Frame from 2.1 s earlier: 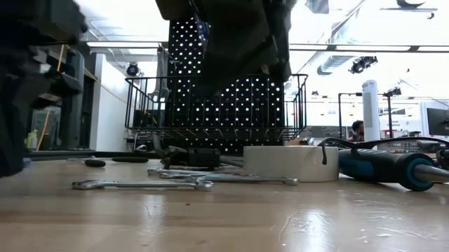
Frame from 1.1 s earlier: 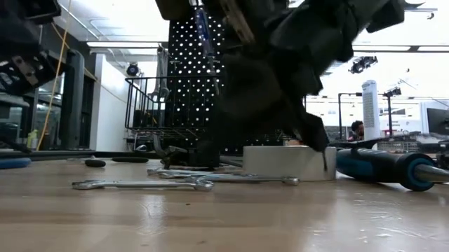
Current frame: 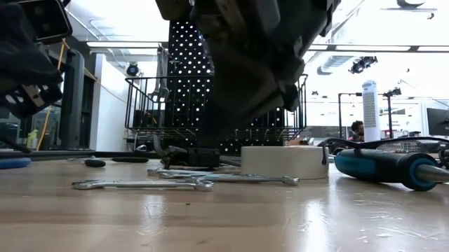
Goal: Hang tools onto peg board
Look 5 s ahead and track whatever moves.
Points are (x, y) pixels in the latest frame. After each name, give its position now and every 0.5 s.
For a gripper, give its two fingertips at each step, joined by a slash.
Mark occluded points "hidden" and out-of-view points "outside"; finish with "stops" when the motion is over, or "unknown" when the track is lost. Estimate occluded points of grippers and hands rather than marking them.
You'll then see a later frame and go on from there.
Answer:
silver combination wrench: (142, 185) (142, 185) (114, 190) (119, 189) (120, 188) (107, 185) (101, 185) (97, 185) (87, 186) (64, 188) (41, 190)
robot's left gripper: (56, 80)/(56, 80) (57, 85)/(57, 85) (51, 106)/(51, 106) (25, 138)/(25, 138) (26, 183)/(16, 183) outside (51, 137)/(22, 141) (26, 149)/outside outside outside outside
robot's right gripper: (209, 160)/(209, 160) (212, 183)/(212, 183) (224, 225)/(224, 225) (232, 243)/(232, 243) (230, 250)/(230, 250) outside (188, 251)/outside (173, 199)/(188, 205) (147, 143)/(150, 144) (154, 199)/(154, 199) outside

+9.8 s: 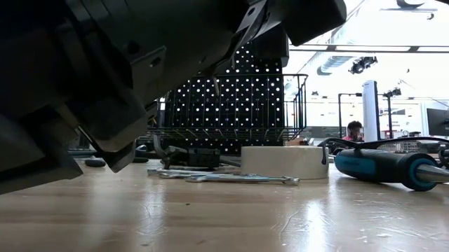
silver combination wrench: hidden hidden hidden hidden hidden hidden (98, 31) (117, 42) (135, 52) (137, 48) (139, 52)
robot's left gripper: outside outside outside outside outside outside (110, 33)/(110, 33) (124, 51)/(124, 51) (132, 62)/(132, 62) (134, 58)/(134, 58) (131, 67)/(131, 67)
robot's right gripper: outside outside outside outside outside outside outside (239, 6)/(239, 6) (236, 7)/(236, 7) (237, 9)/(237, 9) (237, 11)/(237, 11)

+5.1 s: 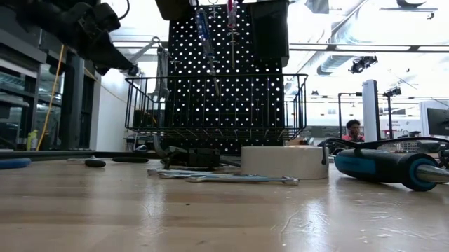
silver combination wrench: (140, 54) (142, 59) (145, 68) (153, 74) (169, 81) (170, 81) (170, 81) (170, 81) (170, 81) hidden hidden
robot's left gripper: (132, 69)/(132, 69) (134, 73)/(134, 73) (139, 82)/(139, 82) (148, 87)/(148, 87) (144, 90)/(147, 88) (120, 82)/(122, 74) (138, 52)/(132, 36) (148, 95)/(140, 91) (168, 127)/(165, 127) (172, 163)/(158, 167) (151, 206)/(147, 208)
robot's right gripper: (237, 11)/(237, 11) (238, 12)/(238, 12) (238, 13)/(238, 13) (238, 13)/(238, 13) (238, 13)/(238, 13) (250, 10)/(250, 10) (257, 14)/(257, 14) outside (288, 3)/(288, 3) (297, 5)/(298, 5) (296, 3)/(296, 3)

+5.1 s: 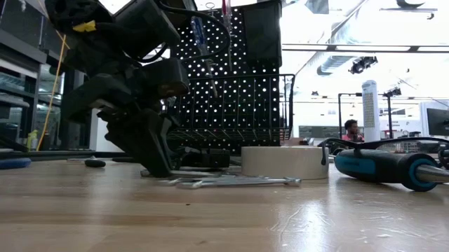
large silver combination wrench: (187, 174) (163, 151) (123, 175) (123, 175) (123, 175) (124, 173) (130, 167) (138, 167) (145, 167) (152, 167) (170, 169)
robot's left gripper: (151, 207)/(150, 207) (147, 145)/(147, 145) (122, 124)/(121, 124) (98, 151)/(90, 152) (97, 155)/(95, 155) (97, 159)/(97, 159) (92, 179)/(92, 179) (94, 186)/(94, 186) (109, 179)/(109, 179) (116, 174)/(116, 174) (150, 78)/(150, 78)
robot's right gripper: (298, 3)/(298, 3) (291, 0)/(291, 0) (249, 8)/(249, 8) (238, 12)/(238, 12) (238, 13)/(238, 13) (239, 14)/(239, 14) (243, 17)/(243, 17) (157, 82)/(165, 90) (156, 182)/(169, 179) (176, 215)/(180, 210) (193, 201)/(193, 200)

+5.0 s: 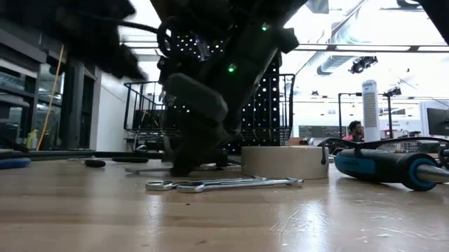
large silver combination wrench: (170, 169) (194, 80) (156, 35) (165, 52) (166, 58) (174, 65) (172, 70) (167, 75) (158, 74) (160, 75) (165, 76)
robot's left gripper: (150, 78)/(150, 78) (130, 0)/(130, 0) outside outside outside outside outside outside outside (153, 22)/(153, 22) (170, 164)/(169, 164)
robot's right gripper: (193, 201)/(193, 200) (181, 96)/(181, 96) (156, 45)/(156, 45) (164, 60)/(164, 60) (164, 66)/(164, 66) (175, 77)/(175, 77) (180, 75)/(192, 79) (198, 22)/(210, 35) outside/(226, 13) outside/(340, 50) (355, 5)/(353, 67)

